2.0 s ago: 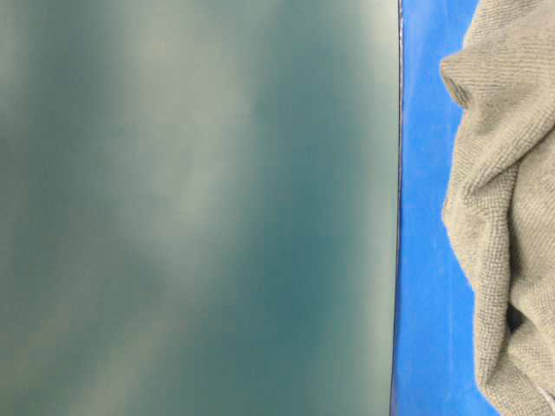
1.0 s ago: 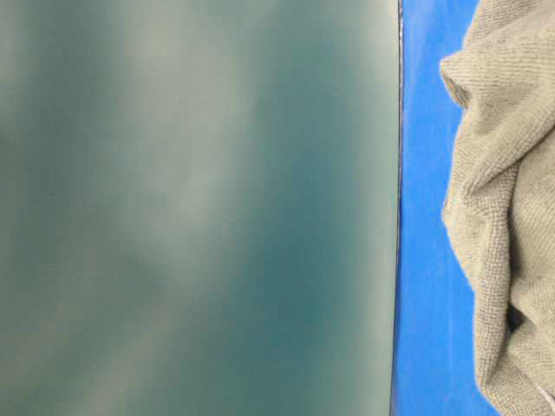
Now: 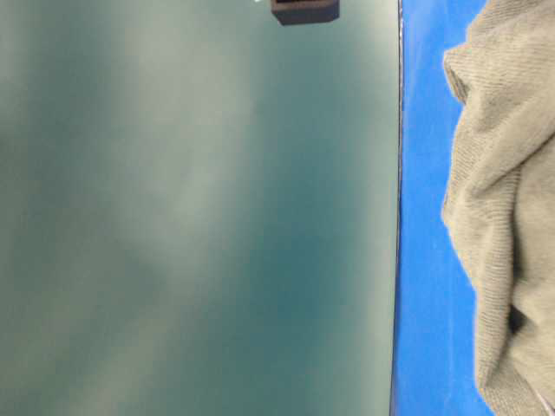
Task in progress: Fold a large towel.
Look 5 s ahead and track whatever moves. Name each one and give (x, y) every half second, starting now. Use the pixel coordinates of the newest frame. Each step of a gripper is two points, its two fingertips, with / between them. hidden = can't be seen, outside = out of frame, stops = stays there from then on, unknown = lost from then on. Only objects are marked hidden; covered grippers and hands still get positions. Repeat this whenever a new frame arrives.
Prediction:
large grey-beige towel: (515, 198) (417, 212) (319, 222) (239, 213) (222, 205) (277, 208) (353, 208) (421, 207) (492, 208) (500, 208) (500, 208)

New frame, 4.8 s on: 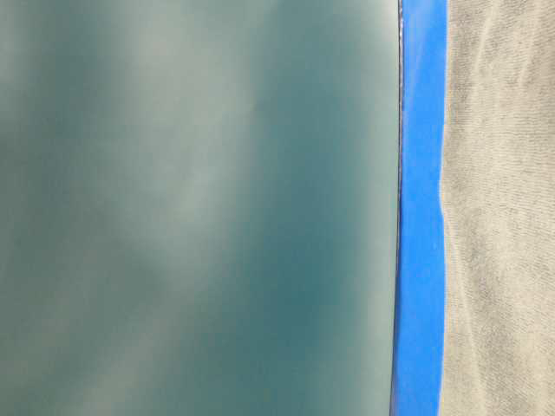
large grey-beige towel: (500, 208) (500, 208) (500, 208) (500, 208) (500, 208) (443, 208) (374, 220) (310, 259) (307, 144) (352, 43) (440, 80)
left gripper: outside outside outside outside (466, 407)/(468, 414) outside outside outside outside outside (545, 212)/(553, 230)
right gripper: outside outside outside outside outside outside (183, 17)/(188, 11) (158, 91)/(163, 85) (124, 106)/(130, 101) outside (295, 186)/(301, 180)

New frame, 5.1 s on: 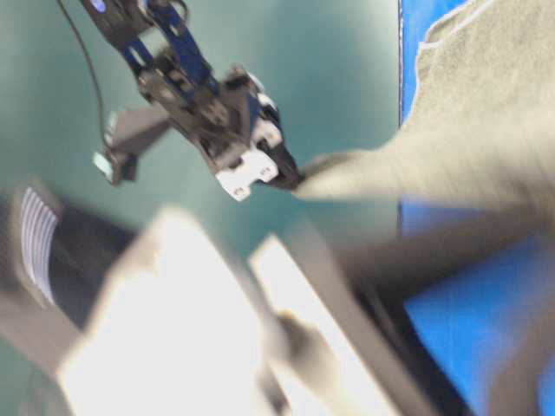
large grey-beige towel: (477, 117) (478, 158) (484, 177) (491, 170) (491, 170) (484, 167) (465, 159) (451, 156) (480, 175) (534, 195) (539, 195)
left gripper: (545, 212)/(553, 230) outside outside (351, 290)/(352, 304) (389, 218)/(388, 227) (408, 197)/(409, 204) (358, 221)/(361, 228) (321, 251)/(323, 258) (375, 335)/(377, 347) outside outside
right gripper: (295, 186)/(301, 180) (303, 198)/(308, 192) (291, 162)/(295, 157) (325, 81)/(330, 75) (399, 67)/(403, 60) (419, 77)/(422, 70) (375, 64)/(379, 57) (342, 57)/(347, 50) (401, 36)/(408, 29) outside outside

